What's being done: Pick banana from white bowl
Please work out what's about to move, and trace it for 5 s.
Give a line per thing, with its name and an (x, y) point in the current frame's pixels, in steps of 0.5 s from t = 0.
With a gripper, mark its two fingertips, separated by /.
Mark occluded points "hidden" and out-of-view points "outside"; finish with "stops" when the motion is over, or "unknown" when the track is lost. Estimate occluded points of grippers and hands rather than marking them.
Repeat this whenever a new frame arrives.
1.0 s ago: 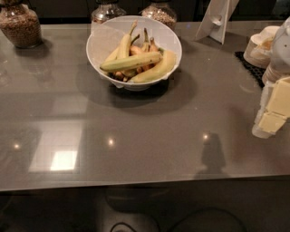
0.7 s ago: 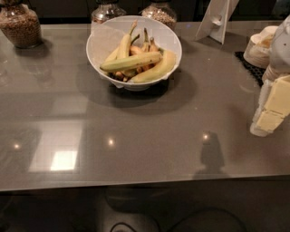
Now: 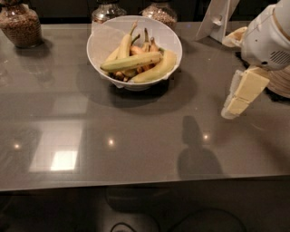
robot gripper: (224, 42)/(227, 115) (193, 33)/(196, 99) (167, 25)/(169, 86) (162, 25)/(164, 84) (152, 27)/(155, 77) (144, 42)/(144, 65) (140, 54)/(140, 60) (140, 41)/(145, 71) (139, 35)/(146, 75) (140, 42)/(144, 69) (140, 44)/(144, 68)

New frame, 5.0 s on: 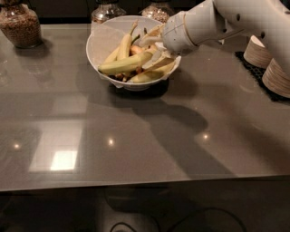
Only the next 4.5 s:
yellow-green banana: (128, 63) (128, 63) (128, 63) (126, 63) (126, 60) (128, 61) (129, 58) (141, 55) (155, 52) (163, 50)
robot gripper: (140, 44)/(144, 68) (137, 44)/(142, 70) (134, 45)/(138, 70) (132, 49)/(135, 70) (131, 49)/(133, 67) (134, 51)/(136, 69) (137, 48)/(140, 68) (150, 46)/(154, 64) (165, 42)/(169, 62) (174, 40)/(178, 61)

